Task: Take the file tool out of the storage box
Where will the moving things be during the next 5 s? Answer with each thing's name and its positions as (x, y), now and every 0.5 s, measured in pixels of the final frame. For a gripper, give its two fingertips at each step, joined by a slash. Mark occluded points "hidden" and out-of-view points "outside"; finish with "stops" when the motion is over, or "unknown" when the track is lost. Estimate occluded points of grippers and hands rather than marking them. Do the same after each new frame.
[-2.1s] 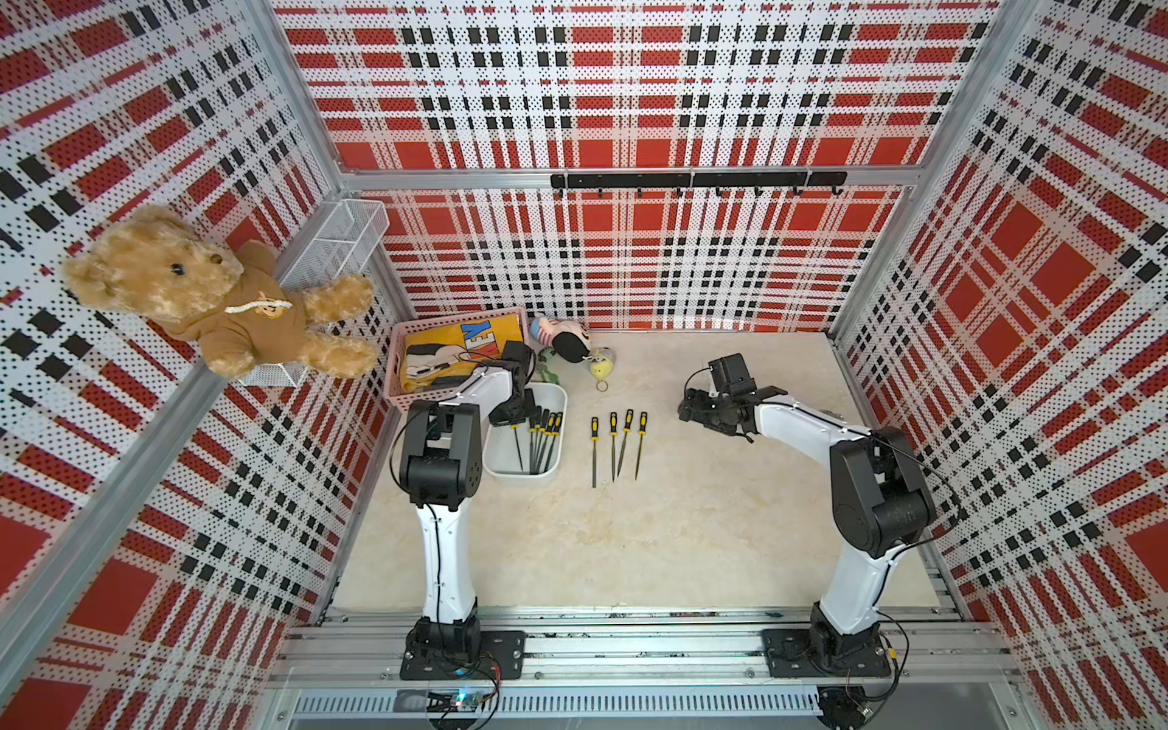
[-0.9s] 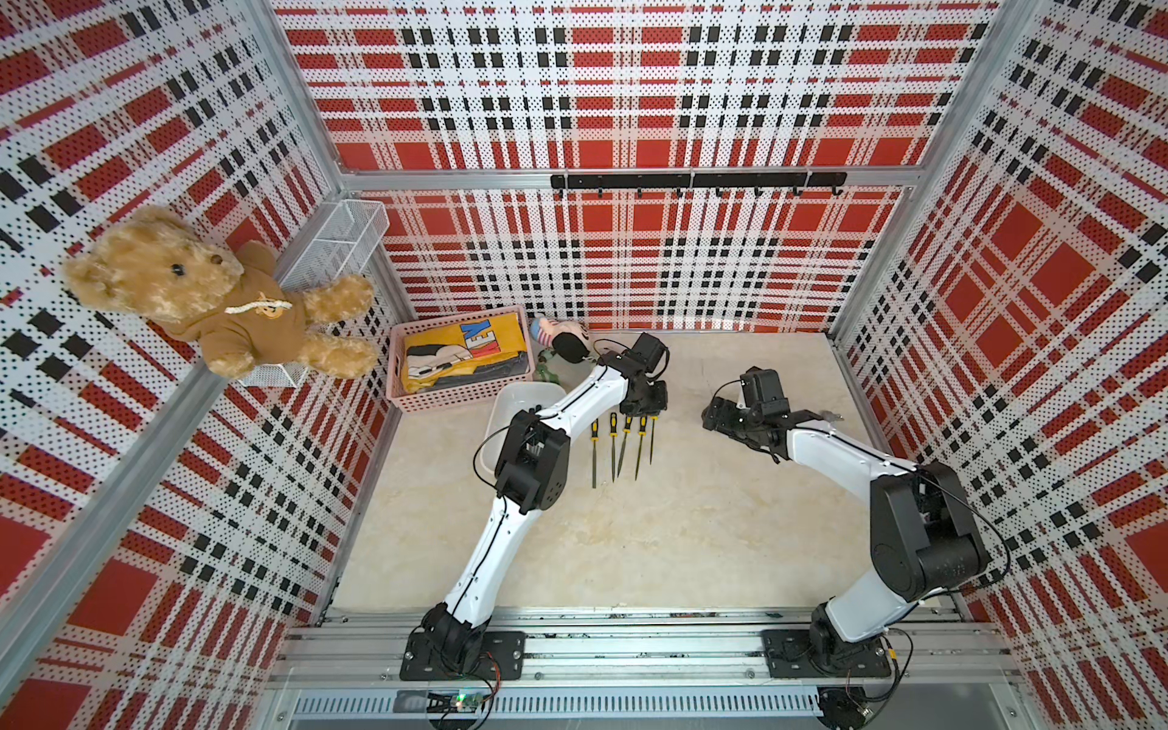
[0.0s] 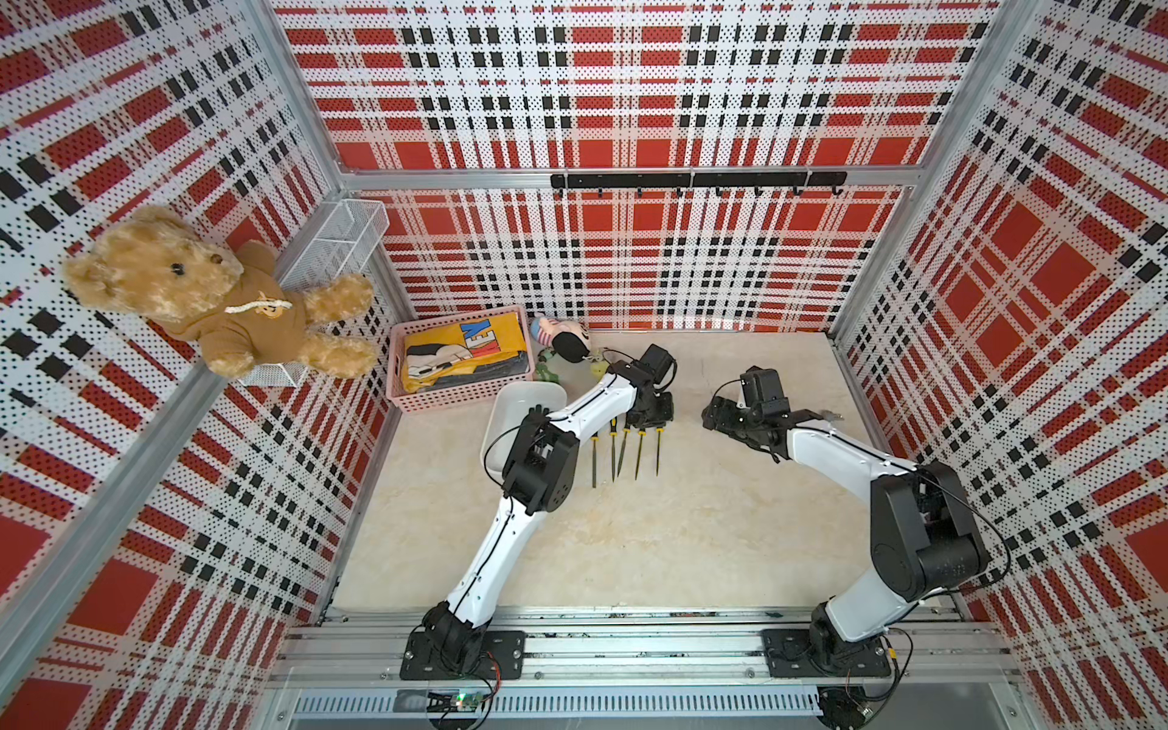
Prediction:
file with black and yellow handle: hidden hidden hidden (531, 440) (531, 440) (531, 440) (532, 440) (529, 440) (531, 439) (544, 411) (592, 398)
robot's left gripper: (659, 424)/(665, 423) (654, 424)/(664, 423) (650, 410)/(662, 409) (565, 374)/(576, 371) (514, 397)/(523, 395) (519, 414)/(530, 411) (524, 421)/(535, 418) (525, 427)/(539, 423) (529, 423)/(531, 423) (543, 376)/(548, 375) (608, 362)/(611, 362)
robot's right gripper: (704, 414)/(735, 427) (704, 414)/(735, 426) (703, 409)/(734, 422) (698, 412)/(729, 424) (694, 411)/(726, 423) (694, 411)/(725, 423) (693, 413)/(725, 424) (692, 414)/(723, 425) (692, 414)/(723, 426) (668, 392)/(694, 401) (647, 366)/(660, 370)

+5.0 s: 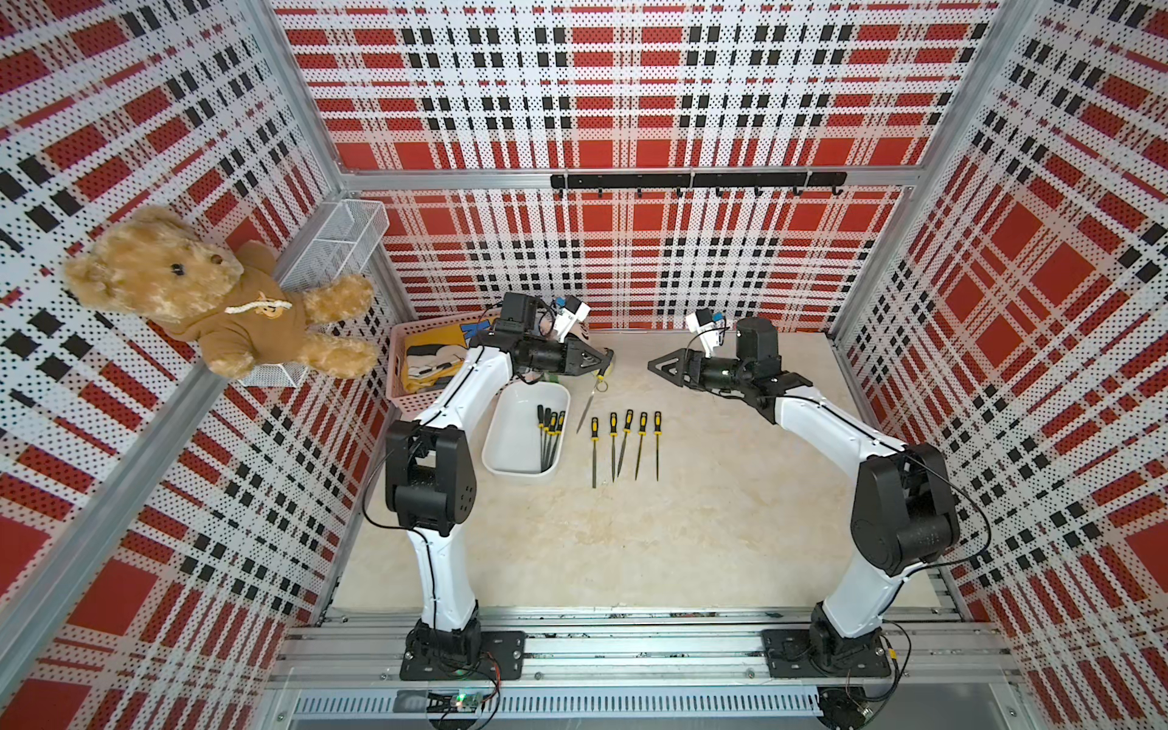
file with black and yellow handle: (591, 398) (602, 401) (600, 403) (600, 403) (606, 403) (644, 401) (665, 422) (671, 444) stops
robot's left gripper: (606, 362)/(609, 362) (619, 372)/(620, 372) (616, 373)/(617, 373) (616, 374)/(617, 374) (616, 374)/(617, 374) (586, 360)/(604, 360) (530, 347)/(566, 344) (523, 363)/(558, 362) (519, 366)/(554, 364) (515, 388)/(548, 385) (523, 410)/(546, 408)
robot's right gripper: (648, 367)/(661, 371) (623, 354)/(631, 356) (619, 358)/(624, 359) (615, 365)/(619, 366) (614, 365)/(616, 366) (647, 351)/(652, 352) (673, 406)/(680, 408) (668, 414)/(675, 416) (671, 417)/(678, 418) (664, 403)/(681, 408) (679, 387)/(698, 392)

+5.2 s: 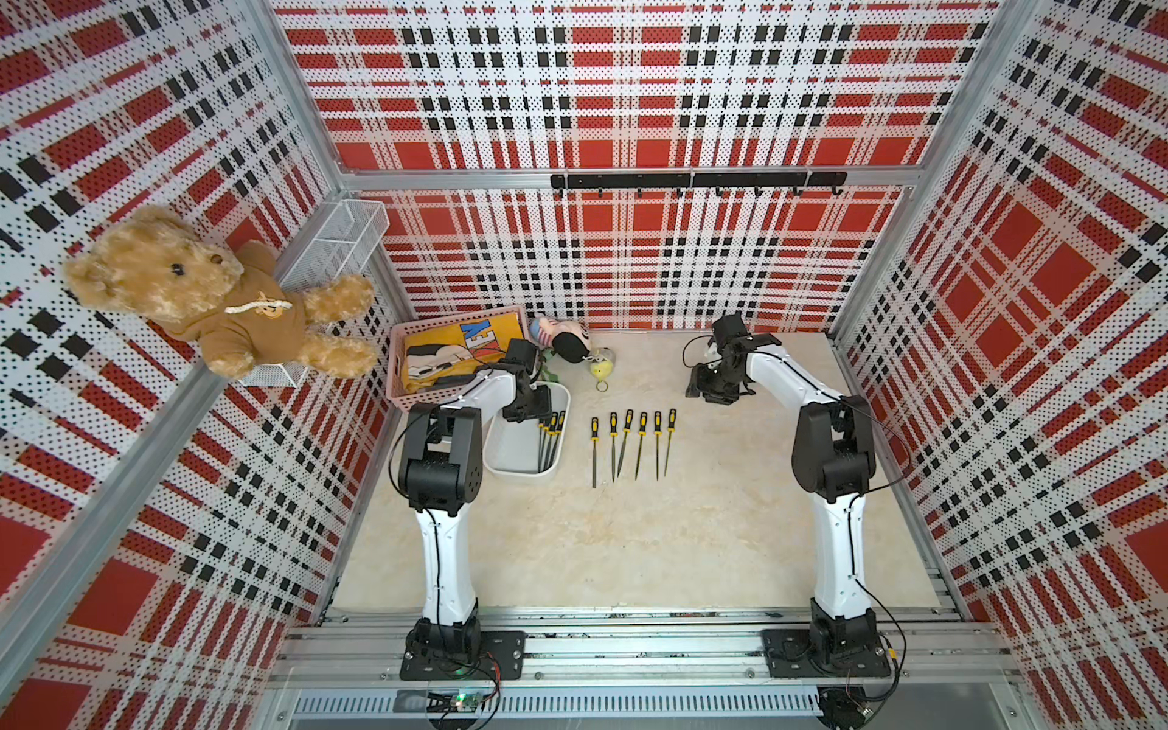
file with black and yellow handle: (540, 438) (535, 439) (531, 438) (542, 421) (600, 378) (620, 386) (616, 389) (612, 392) (642, 391) (688, 407) (686, 449)
robot's left gripper: (526, 414)/(549, 412) (526, 414)/(543, 412) (527, 421)/(530, 421) (530, 399)/(535, 398) (624, 351)/(629, 351) (631, 365)/(633, 365) (632, 366)/(634, 367) (625, 366)/(627, 366) (600, 362)/(614, 363) (542, 358)/(565, 354) (541, 363)/(563, 359)
robot's right gripper: (686, 394)/(706, 399) (689, 401)/(710, 406) (689, 401)/(710, 406) (689, 384)/(710, 390) (688, 374)/(704, 381) (665, 342)/(671, 348) (634, 347)/(638, 351) (625, 354)/(627, 357) (636, 350)/(638, 352) (699, 400)/(705, 403) (687, 419)/(693, 421)

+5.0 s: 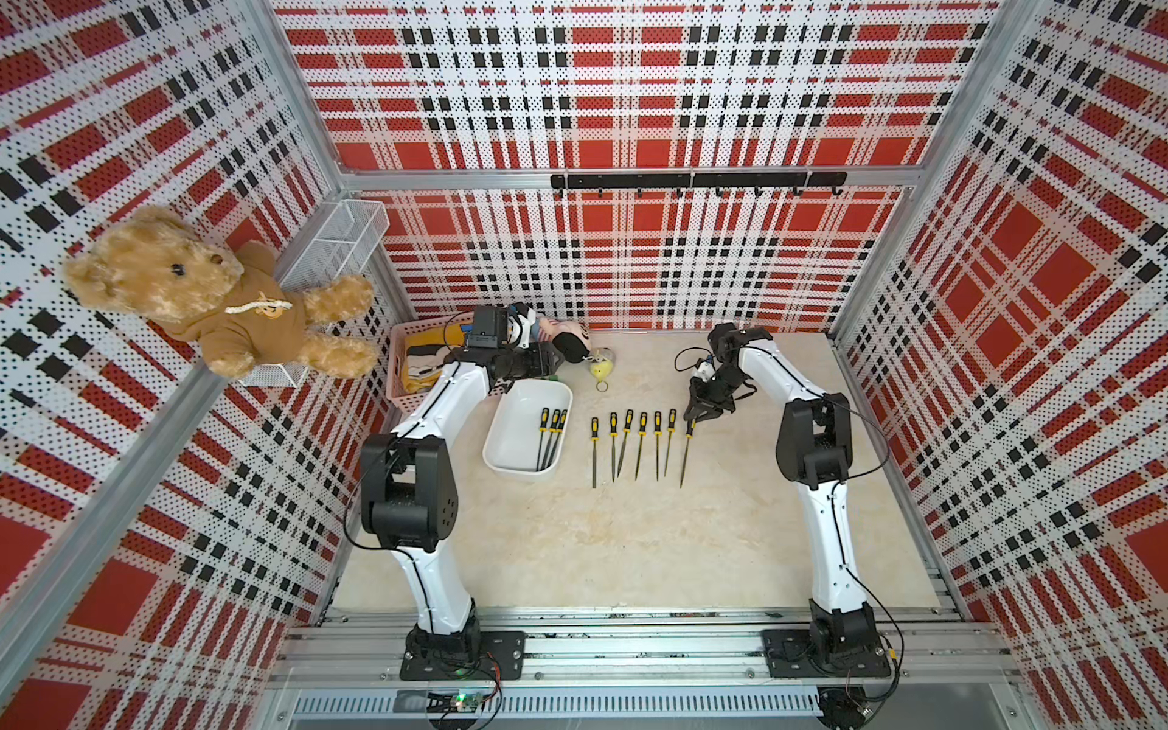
file with black and yellow handle: (540, 440) (540, 440) (540, 440) (540, 440) (540, 440) (554, 419) (579, 380) (591, 391) (591, 391) (630, 374) (695, 430)
robot's left gripper: (541, 362)/(563, 358) (540, 367)/(562, 363) (535, 381)/(558, 378) (533, 409)/(551, 407) (536, 422)/(551, 420) (542, 416)/(546, 415) (586, 355)/(589, 355) (603, 364)/(605, 365) (604, 364)/(605, 365) (564, 360)/(593, 361) (530, 360)/(566, 359)
robot's right gripper: (688, 418)/(694, 420) (682, 419)/(691, 422) (680, 408)/(696, 414) (701, 384)/(718, 391) (708, 395)/(726, 402) (705, 385)/(722, 393) (643, 351)/(651, 357) (613, 342)/(618, 346) (602, 353)/(603, 354) (639, 341)/(643, 343) (704, 407)/(710, 410)

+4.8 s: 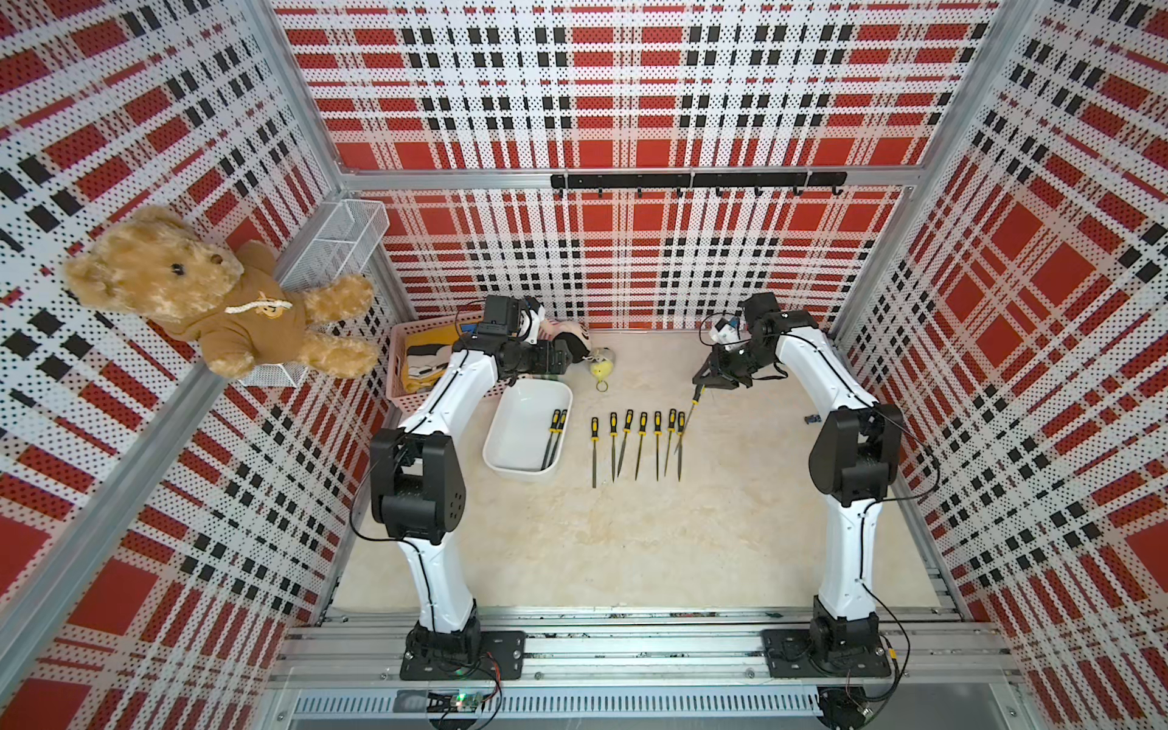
file with black and yellow handle: (688, 418) (704, 449) (697, 447) stops
robot's left gripper: (534, 359)/(571, 359) (529, 369)/(562, 368) (526, 370)/(560, 369) (521, 373)/(555, 372) (524, 403)/(547, 401) (538, 421)/(560, 422) (536, 425)/(555, 426) (537, 426)/(557, 426) (539, 424)/(561, 423) stops
robot's right gripper: (693, 381)/(699, 384) (706, 416)/(713, 418) (697, 418)/(703, 420) (689, 410)/(703, 416) (700, 392)/(717, 398) (703, 398)/(719, 404) stops

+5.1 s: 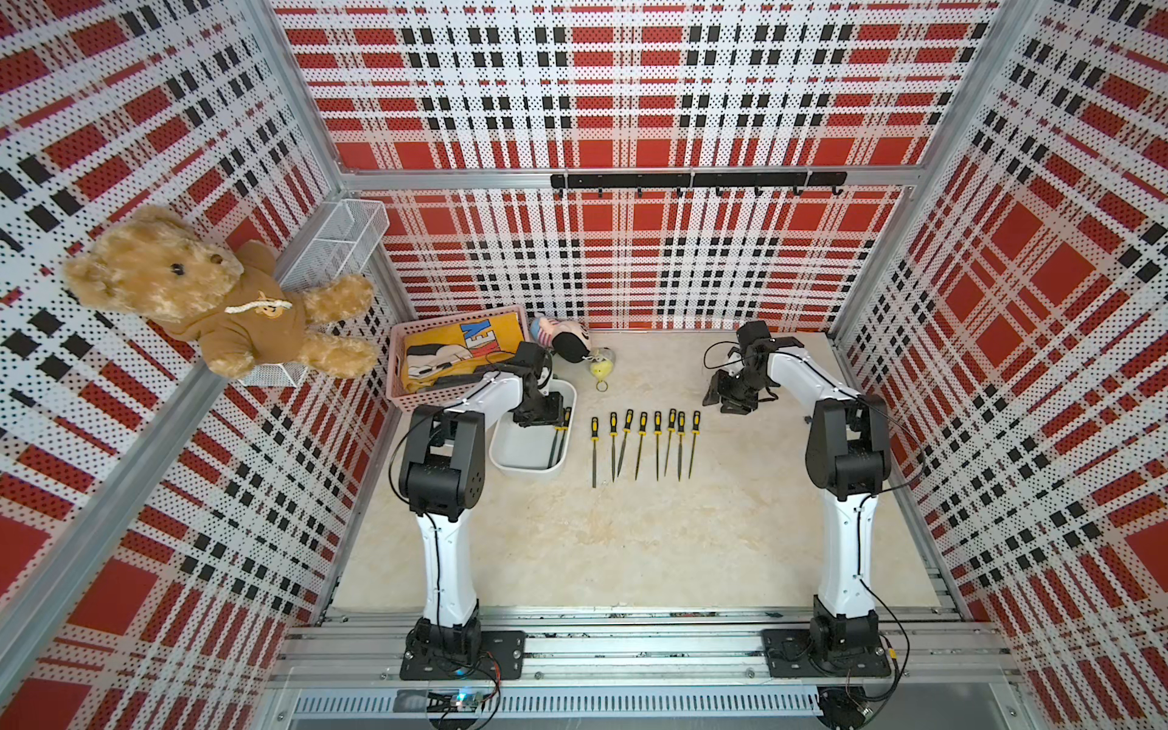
file with black and yellow handle: (555, 436) (553, 436) (547, 430) (561, 405) (585, 387) (595, 381) (610, 386) (694, 418) (715, 445) (711, 445) (704, 443)
robot's left gripper: (543, 421)/(563, 420) (543, 426)/(562, 426) (547, 424)/(550, 424) (575, 352)/(579, 352) (601, 358)/(603, 359) (603, 359)/(605, 360) (601, 362)/(607, 364) (565, 361)/(576, 362) (562, 367)/(572, 368) (560, 372)/(570, 373) (549, 381)/(561, 382)
robot's right gripper: (705, 403)/(723, 410) (707, 409)/(725, 417) (707, 402)/(725, 410) (662, 358)/(673, 362) (620, 336)/(625, 338) (604, 347)/(607, 348) (607, 349)/(609, 350) (703, 396)/(709, 399) (719, 417)/(726, 420) (705, 415)/(712, 418) (700, 412)/(714, 418)

